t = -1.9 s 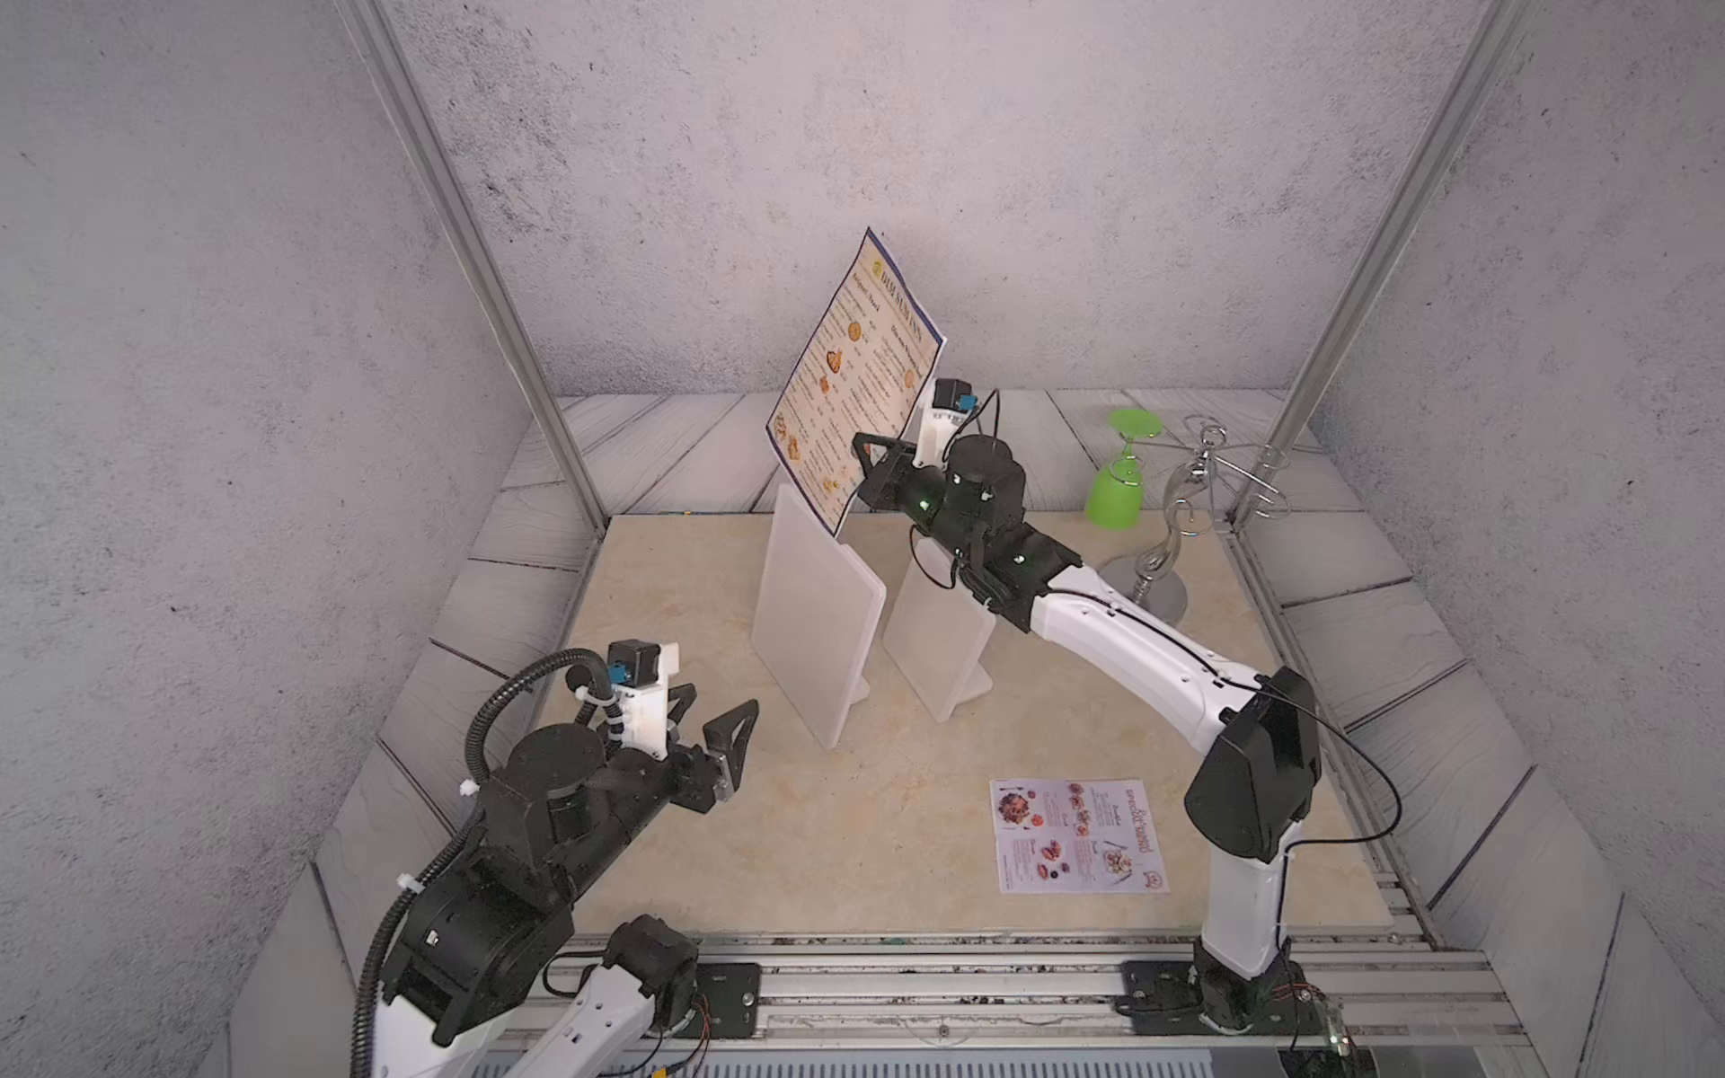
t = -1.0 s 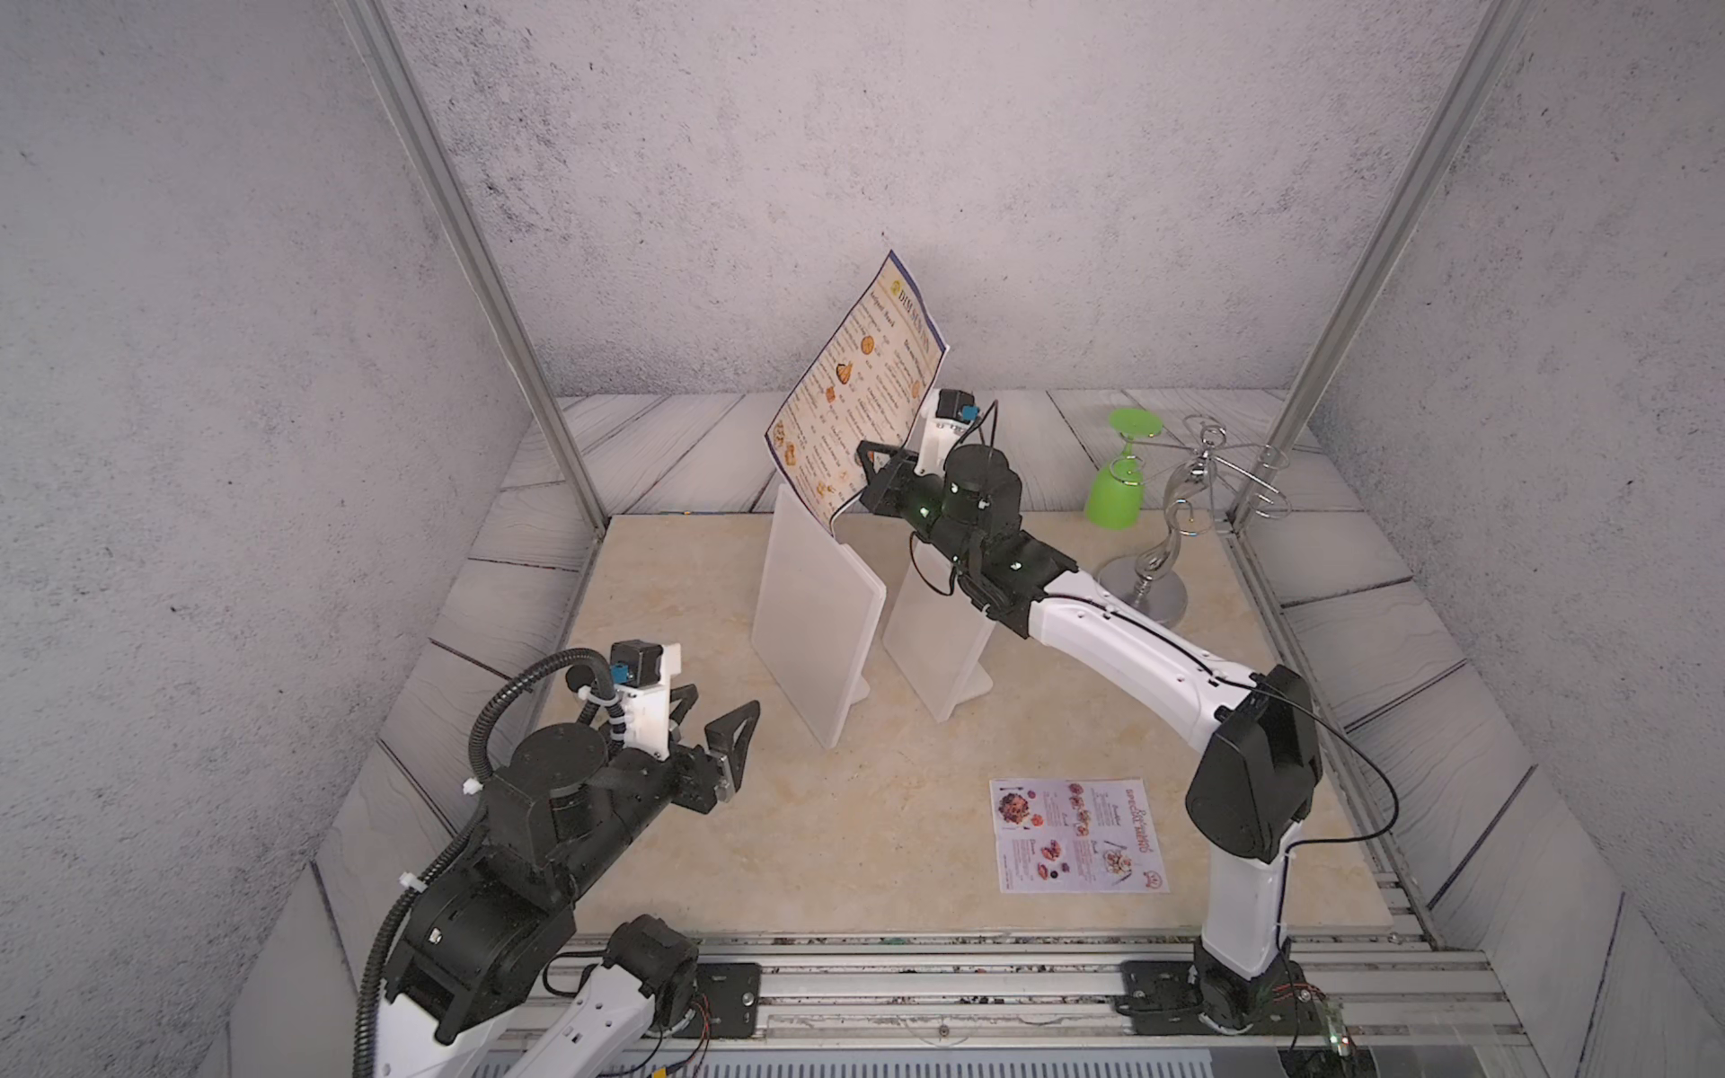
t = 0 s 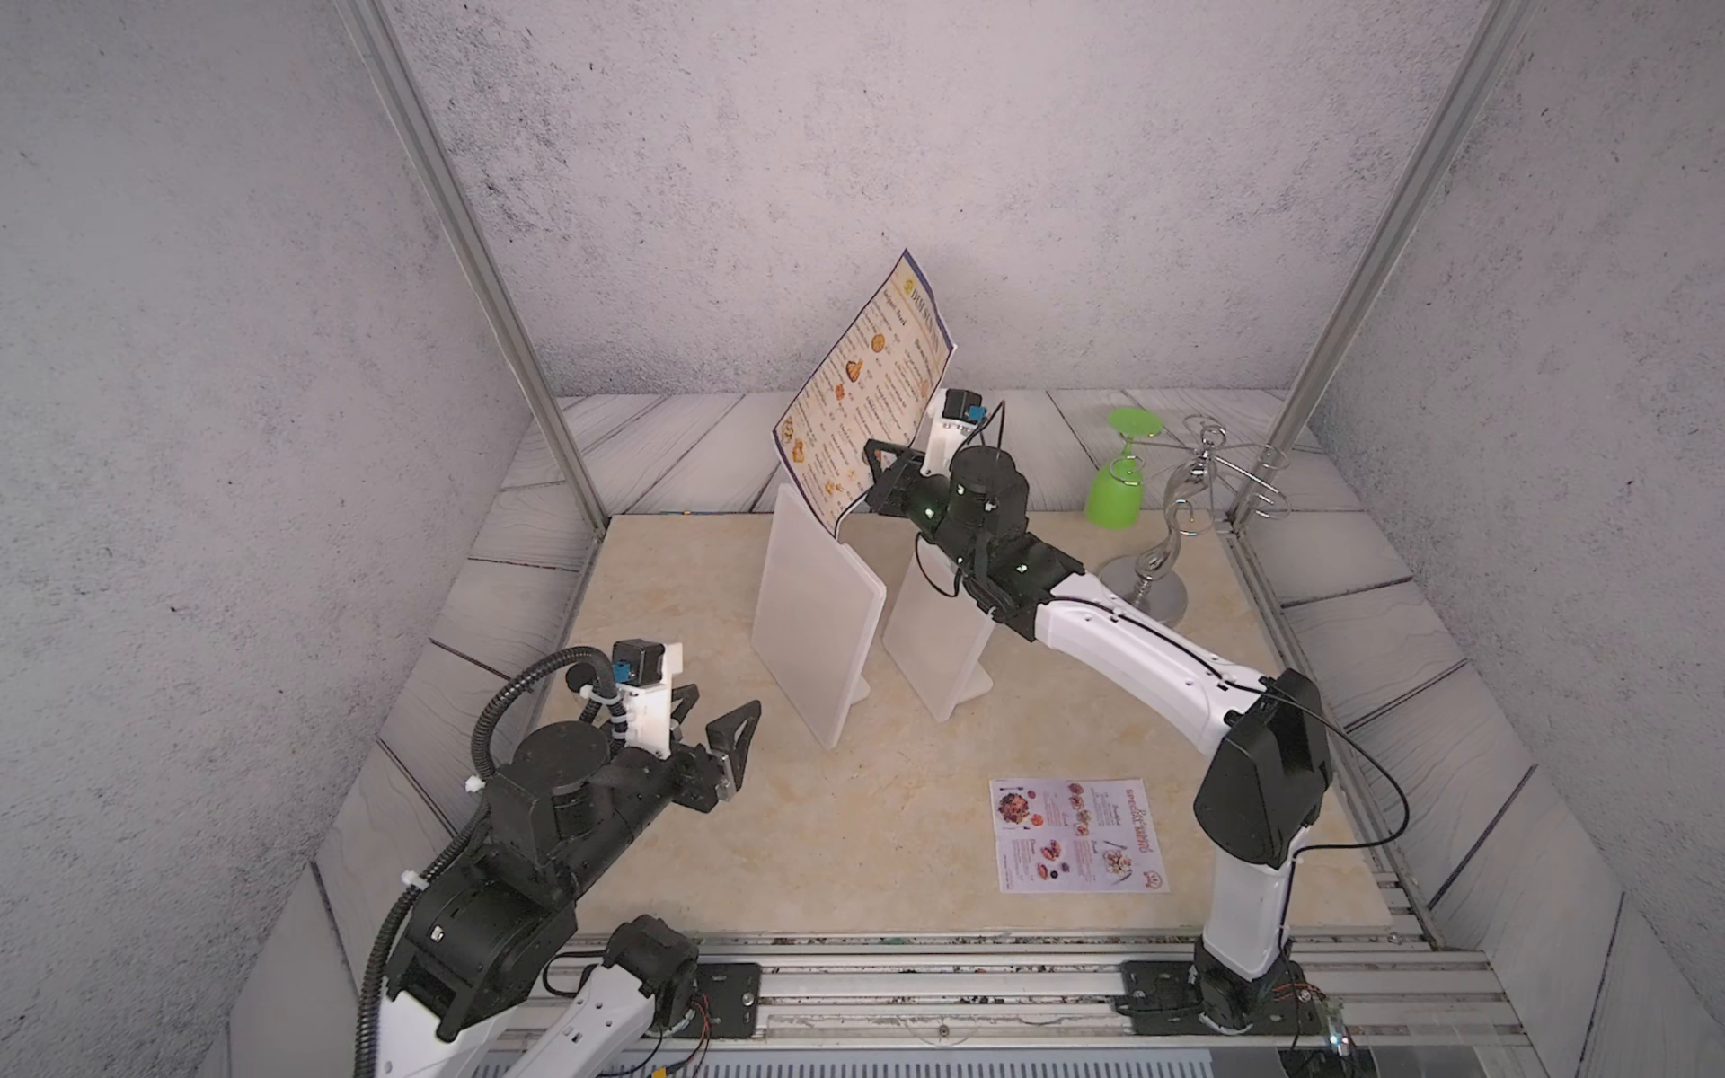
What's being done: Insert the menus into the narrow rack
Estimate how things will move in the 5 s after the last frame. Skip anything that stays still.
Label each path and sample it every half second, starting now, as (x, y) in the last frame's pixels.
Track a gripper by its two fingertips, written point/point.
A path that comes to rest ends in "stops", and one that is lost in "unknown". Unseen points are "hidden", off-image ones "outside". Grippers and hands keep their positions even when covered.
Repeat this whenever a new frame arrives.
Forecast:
blue-bordered dim sum menu: (865, 385) (873, 380) (877, 385) (878, 392) (879, 398) (879, 401) (879, 402) (879, 418) (884, 439) stops

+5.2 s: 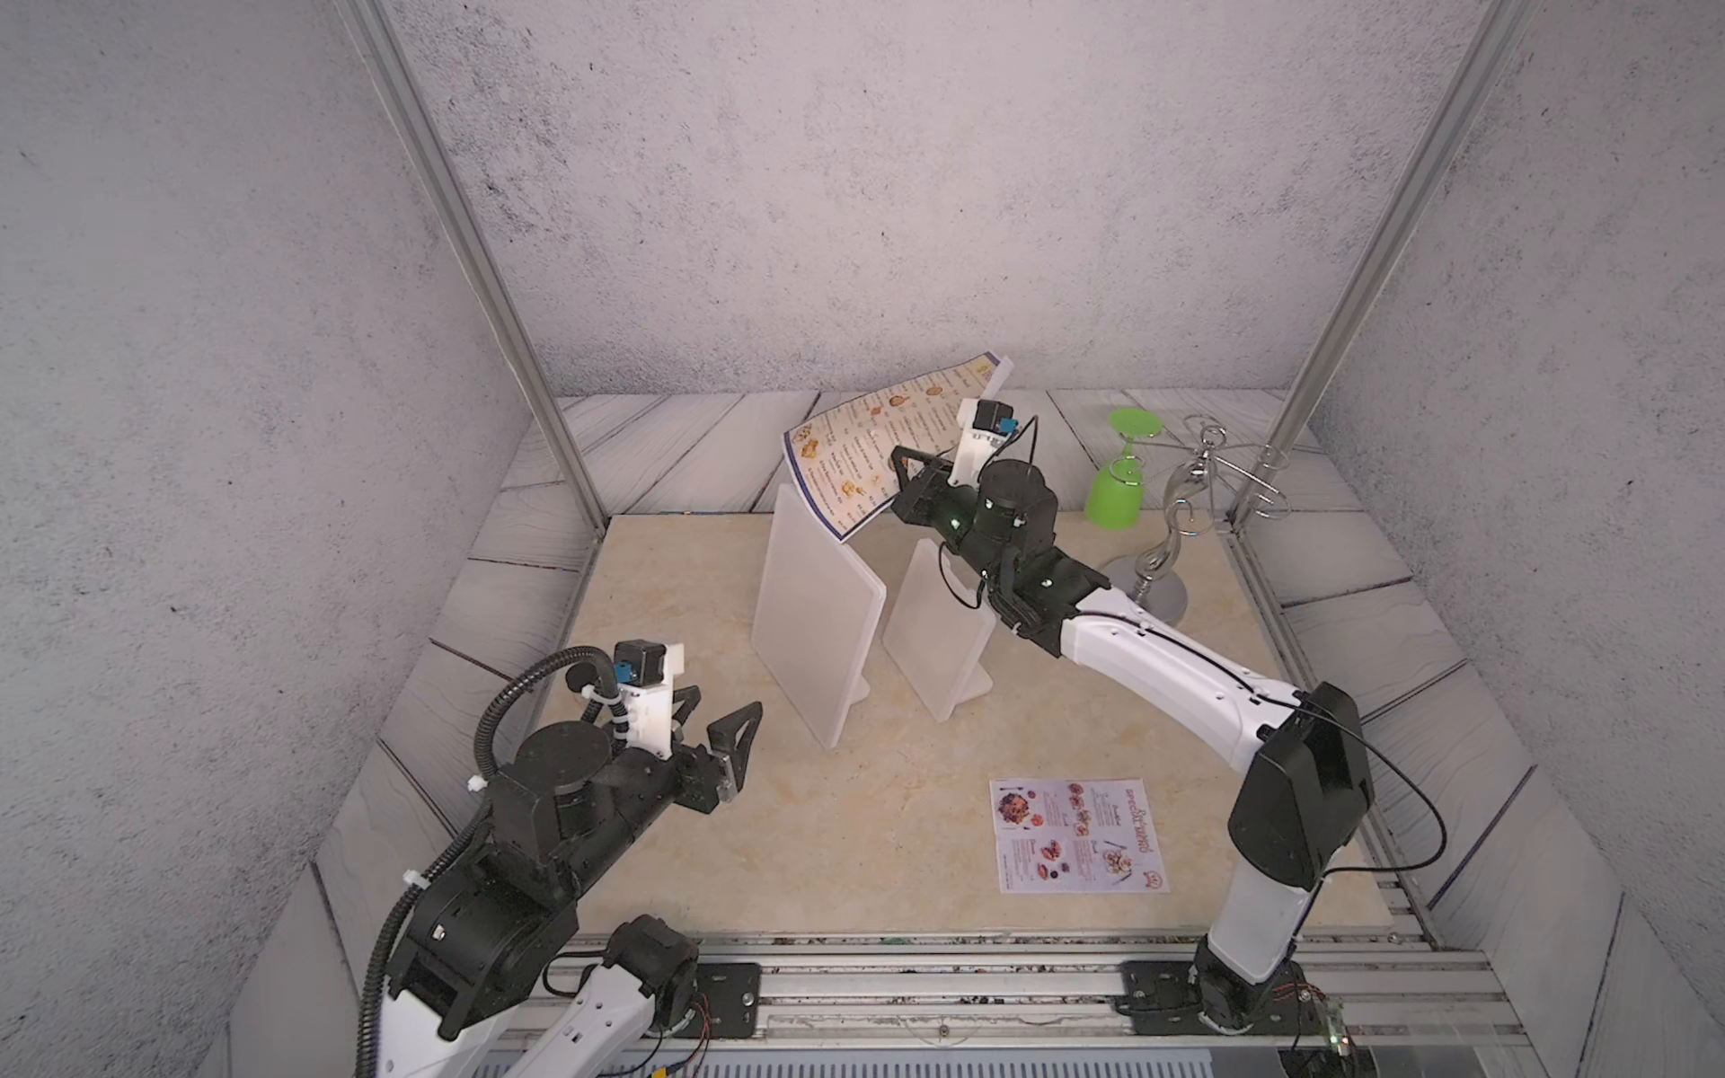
blue-bordered dim sum menu: (895, 437) (897, 444) (898, 442) (898, 425) (890, 447) (895, 448) (974, 385) (991, 418) (989, 476) (989, 542) (961, 576)
robot's left gripper: (700, 692)/(759, 707) (700, 692)/(760, 707) (703, 691)/(762, 706) (704, 691)/(764, 705) (707, 690)/(766, 705) (721, 673)/(779, 688) (724, 655)/(782, 672) (718, 651)/(779, 669) (759, 566)/(826, 591) (776, 530)/(840, 580) (826, 568)/(867, 629)
robot's right gripper: (896, 450)/(897, 450) (897, 458)/(898, 458) (898, 457)/(899, 457) (899, 443)/(900, 443) (895, 447)/(896, 447) (904, 438)/(906, 437) (975, 440)/(976, 439) (1009, 424)/(1010, 423) (981, 492)/(982, 491) (1062, 609)/(1062, 606) (1028, 642)/(1028, 641)

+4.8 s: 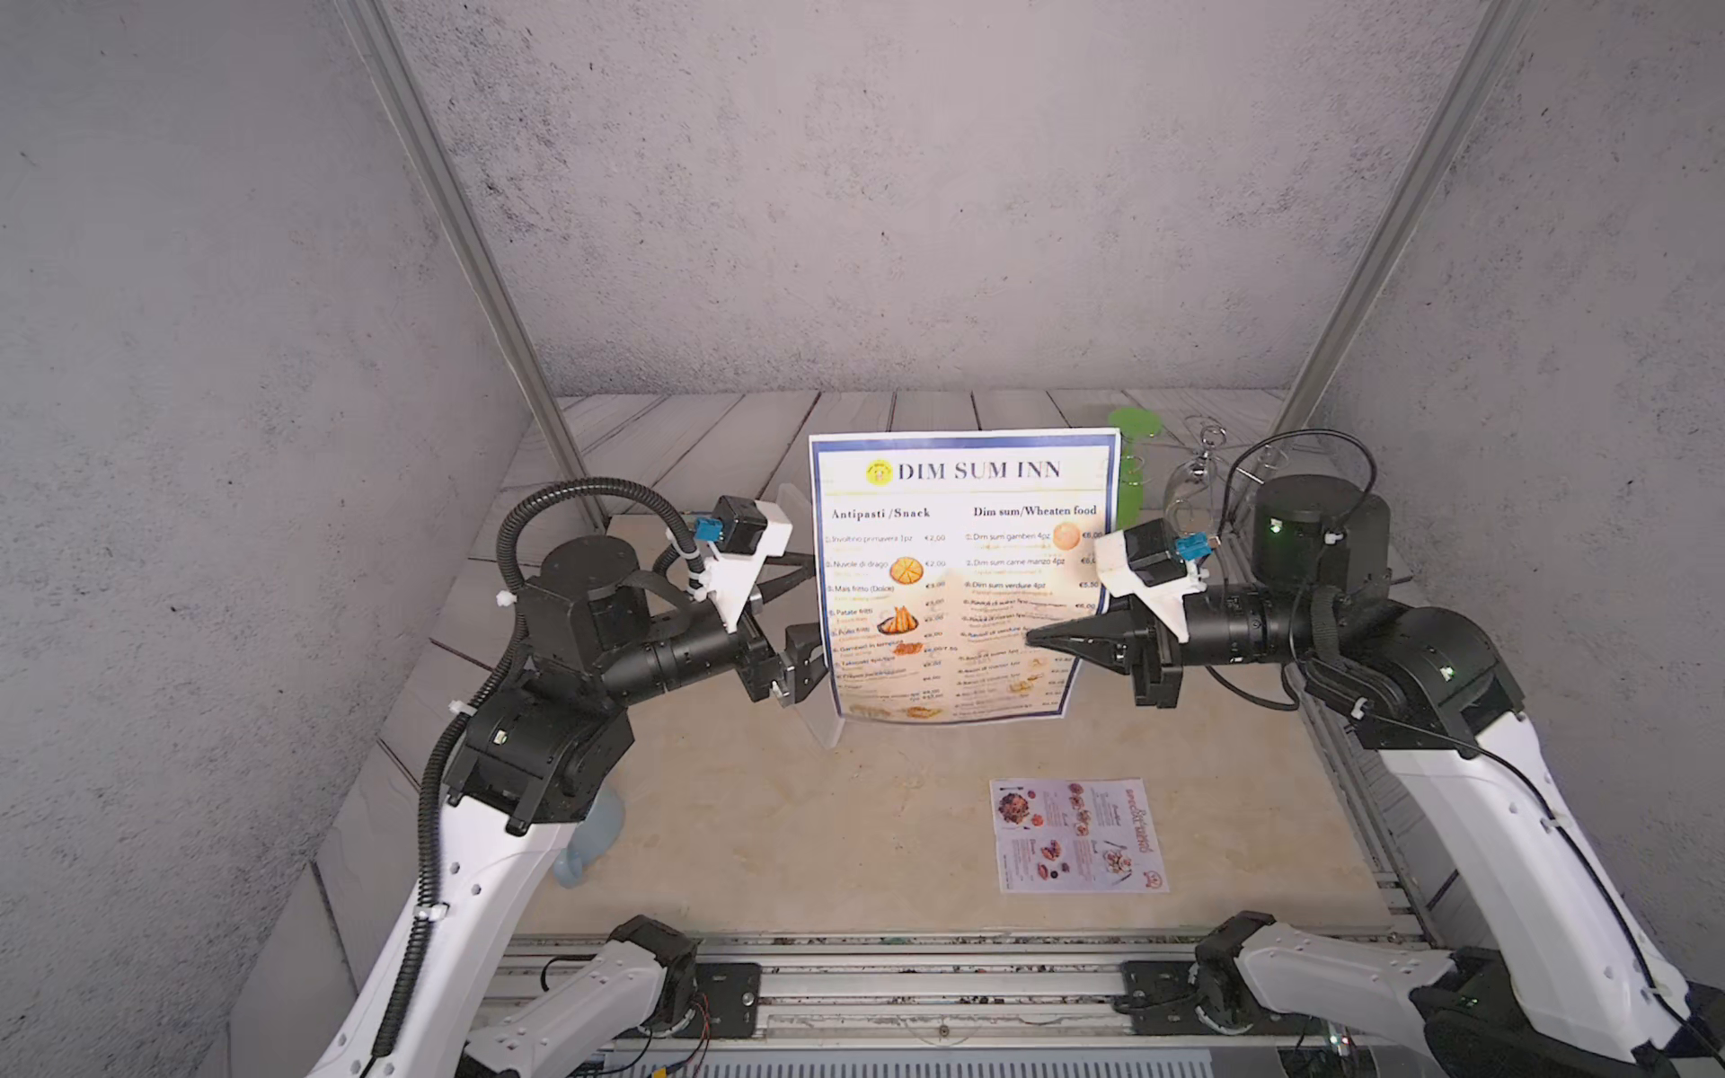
blue-bordered dim sum menu: (960, 571) (963, 578) (967, 571) (950, 562) (927, 546) (922, 536) (920, 528) (915, 522) (913, 522) (911, 528) (924, 454)
robot's left gripper: (821, 563)/(866, 624) (769, 557)/(822, 606) (775, 566)/(815, 626) (797, 557)/(826, 621) (808, 526)/(829, 573) (823, 543)/(824, 544) (824, 539)/(824, 540) (824, 532)/(824, 533) (825, 535)/(826, 537) (825, 537)/(826, 538) (775, 522)/(807, 558)
robot's right gripper: (1028, 637)/(1028, 635) (1031, 635)/(1030, 633) (1031, 631)/(1031, 629) (1014, 621)/(1014, 619) (990, 605)/(990, 603) (981, 599)/(981, 595) (973, 611)/(973, 590) (967, 623)/(967, 594) (953, 614)/(953, 594) (954, 607)/(954, 606) (950, 580)/(950, 579)

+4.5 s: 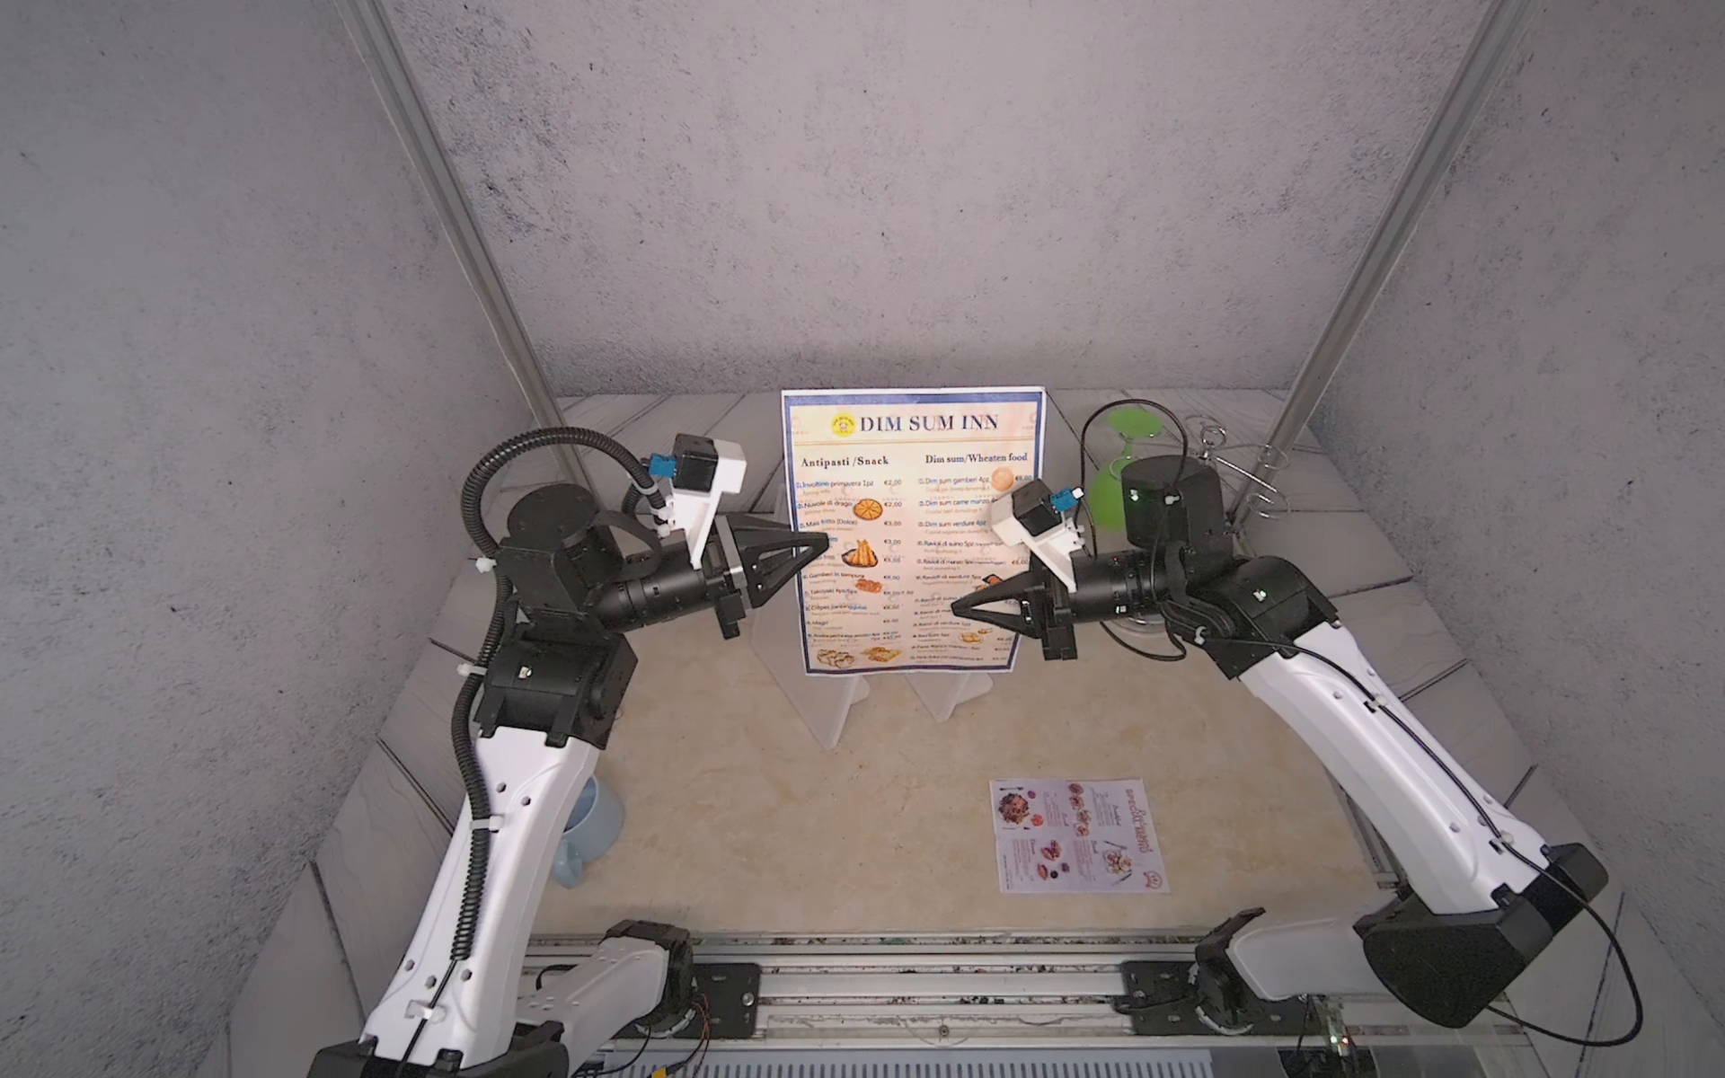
blue-bordered dim sum menu: (911, 528) (924, 454) (938, 379) (936, 330) (906, 337) (871, 367) (869, 366) (862, 383) (852, 425) (852, 447) (854, 442)
robot's left gripper: (825, 537)/(826, 538) (775, 522)/(807, 558) (693, 568)/(741, 596) (698, 642)/(740, 655) (685, 670)/(729, 680) (681, 686)/(724, 695) stops
robot's right gripper: (954, 607)/(954, 606) (950, 580)/(950, 579) (949, 477)/(949, 476) (912, 422)/(913, 421) (885, 420)/(886, 419) (847, 446)/(848, 446) (841, 430)/(843, 430) (833, 437)/(835, 437) stops

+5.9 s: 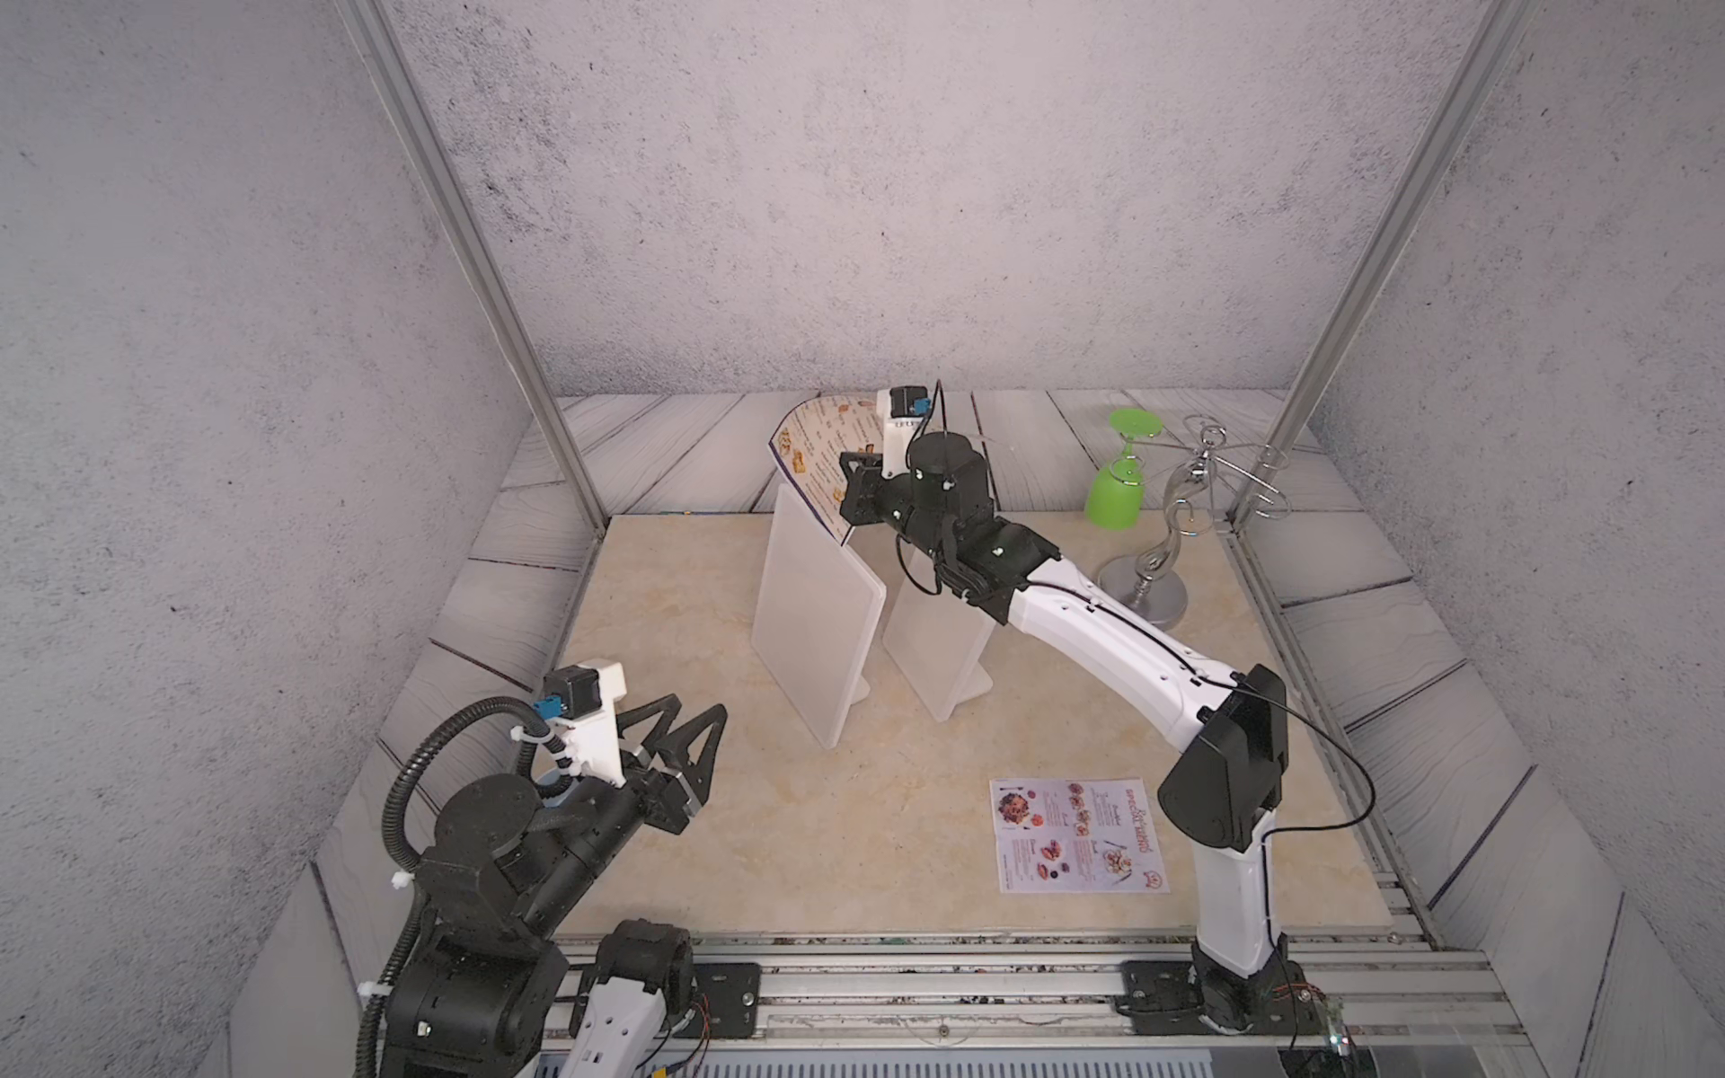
blue-bordered dim sum menu: (860, 453) (860, 507) (862, 507) (862, 509) (863, 507) (866, 498) (870, 507) (877, 492) (874, 512) (871, 520) (873, 526)
robot's right gripper: (843, 456)/(844, 456) (846, 485)/(847, 485) (859, 487)/(860, 487) (855, 491)/(856, 491) (857, 500)/(858, 500) (859, 505)/(859, 505) (864, 510)/(865, 510) (863, 519)/(864, 519) (865, 533)/(865, 533) (859, 541)/(873, 535) (870, 528)/(881, 523)

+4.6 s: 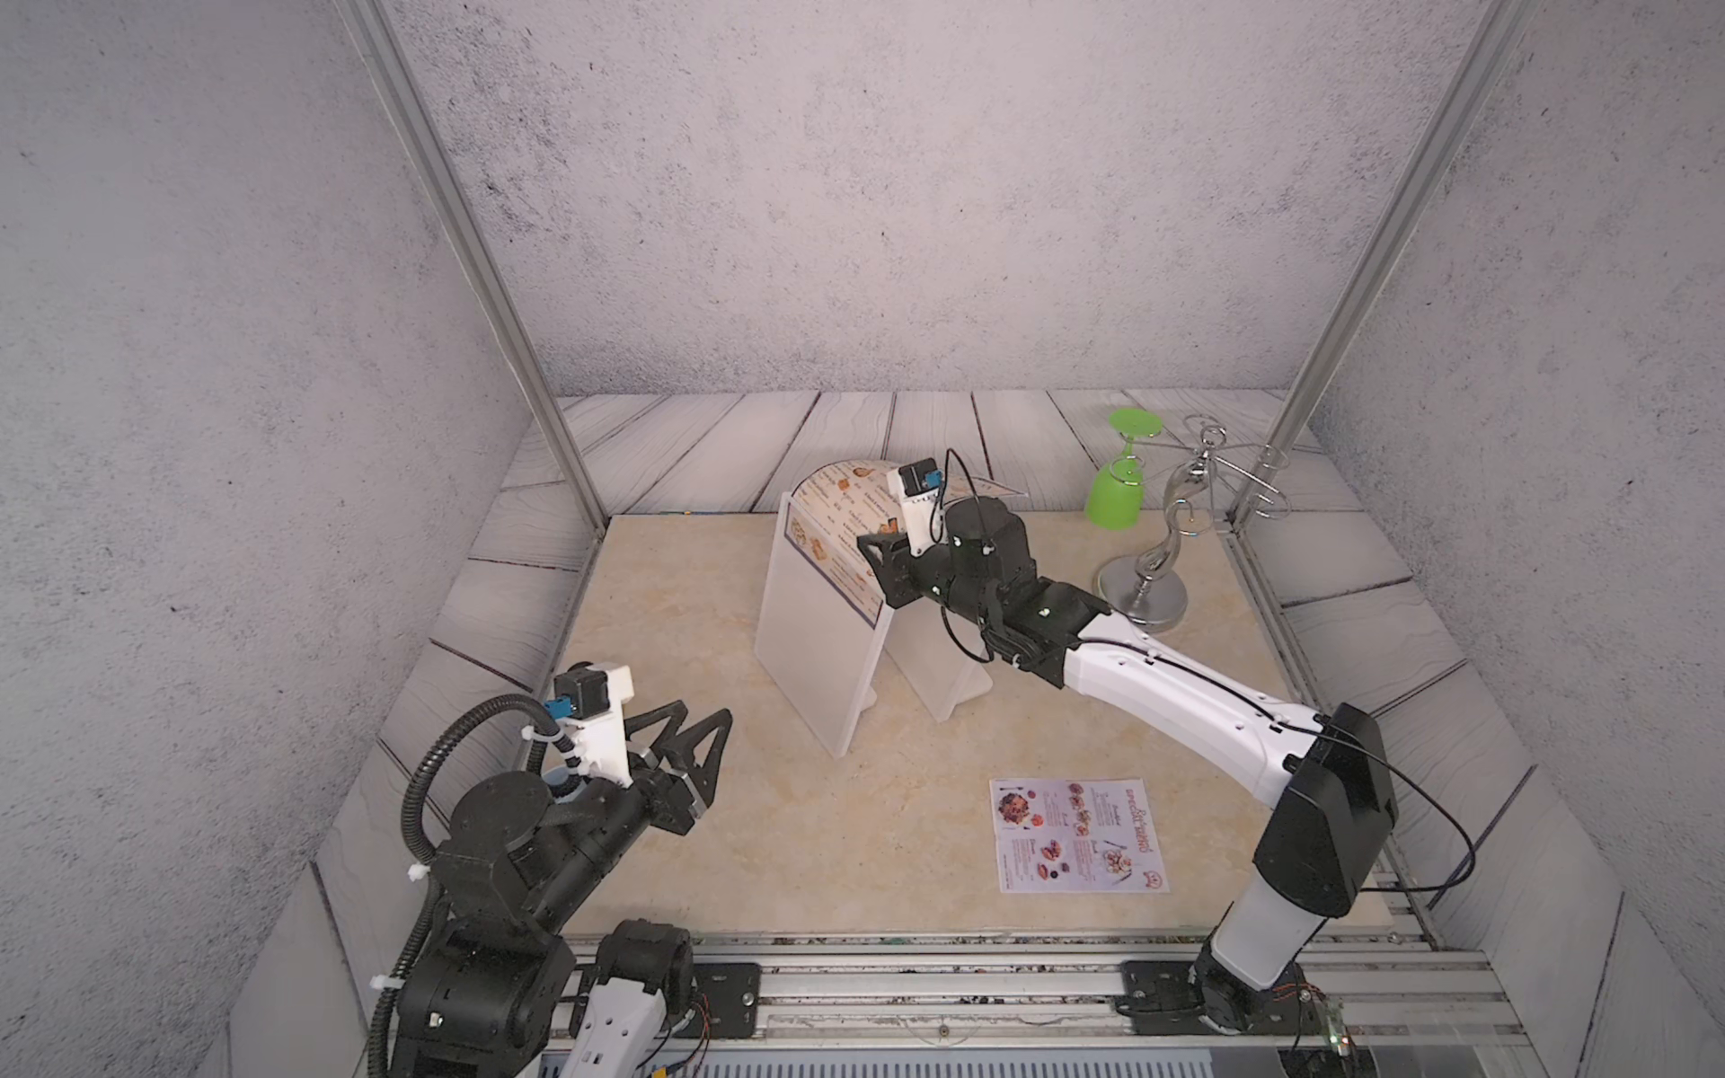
robot's right gripper: (859, 541)/(877, 533) (874, 525)/(881, 522) (868, 542)/(874, 539) (868, 549)/(873, 547) (871, 540)/(872, 539) (863, 553)/(864, 552) (860, 557)/(863, 556) (855, 569)/(879, 556) (860, 572)/(903, 555) (874, 563)/(922, 552) (877, 542)/(925, 537)

